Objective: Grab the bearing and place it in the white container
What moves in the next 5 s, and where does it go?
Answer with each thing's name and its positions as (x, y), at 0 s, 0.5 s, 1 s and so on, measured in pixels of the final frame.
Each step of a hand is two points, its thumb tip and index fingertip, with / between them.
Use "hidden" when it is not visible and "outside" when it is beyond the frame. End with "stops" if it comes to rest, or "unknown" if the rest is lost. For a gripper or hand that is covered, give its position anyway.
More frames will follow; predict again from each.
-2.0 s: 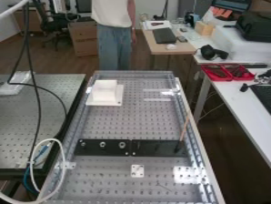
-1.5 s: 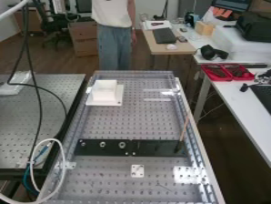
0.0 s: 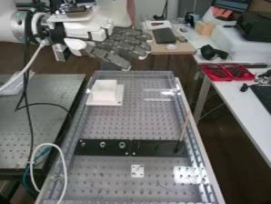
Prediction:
five-fingered robot hand: (125, 43)/(151, 37) (113, 71)/(132, 70) (106, 96)/(120, 91) (110, 111)/(123, 106) (113, 126)/(126, 120) (119, 135)/(131, 131) (121, 140)/(132, 135) (119, 143)/(129, 139) (119, 144)/(129, 141) (120, 145)/(129, 143) (119, 145)/(128, 144)
human hand, black glove on the left: outside (115, 7)/(122, 7) (113, 18)/(120, 19) (116, 26)/(123, 26) (119, 34)/(126, 34) (121, 35)/(127, 36) (121, 36)/(127, 37) (121, 37)/(127, 38) (121, 38)/(127, 38) stops
human hand, bare on the right: outside (130, 41)/(132, 45) (124, 41)/(126, 44) (121, 42)/(122, 45) (118, 42)/(119, 45) (117, 42)/(118, 45) outside outside outside outside outside

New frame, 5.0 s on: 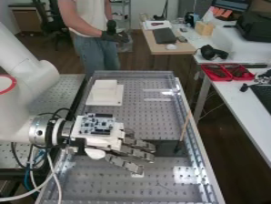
five-fingered robot hand: (119, 145)/(128, 144) (119, 145)/(127, 144) (119, 146)/(127, 144) (119, 146)/(126, 145) (119, 146)/(126, 145) (119, 146)/(126, 145) (120, 145)/(127, 144) (122, 137)/(130, 136) (122, 117)/(129, 116) (116, 104)/(123, 103) (111, 91)/(117, 90)
human hand, black glove on the left: (122, 39)/(128, 40) (122, 39)/(128, 40) (122, 40)/(128, 41) (122, 40)/(128, 41) (122, 40)/(129, 41) (123, 40)/(129, 41) (123, 39)/(129, 40) (123, 35)/(129, 35) (120, 24)/(127, 23) (116, 20)/(123, 20) (113, 17)/(119, 17)
human hand, bare on the right: outside outside outside outside outside outside outside (118, 43)/(119, 47) (122, 42)/(124, 46) (125, 41)/(127, 45) (128, 40)/(130, 44)

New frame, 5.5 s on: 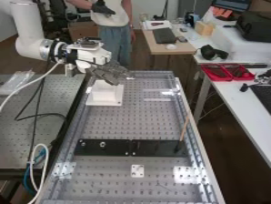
five-fingered robot hand: (105, 78)/(111, 77) (100, 75)/(106, 74) (101, 78)/(107, 76) (102, 81)/(110, 78) (101, 84)/(111, 80) (102, 80)/(113, 74) (111, 54)/(126, 49) (120, 33)/(140, 28) (131, 18)/(156, 12) (139, 8)/(167, 3) (141, 10)/(169, 3)
human hand, black glove on the left: (109, 14)/(115, 13) (107, 15)/(113, 14) (106, 18)/(112, 18) (106, 21)/(112, 21) (105, 21)/(112, 21) (108, 11)/(115, 11) outside outside outside outside outside
human hand, bare on the right: (131, 39)/(133, 43) (133, 38)/(135, 42) (134, 38)/(136, 42) (135, 38)/(136, 41) (135, 37)/(136, 41) (137, 33)/(141, 36) (148, 35)/(155, 36) (154, 37)/(164, 36) (154, 36)/(163, 36) (154, 35)/(163, 36) (143, 32)/(148, 37)

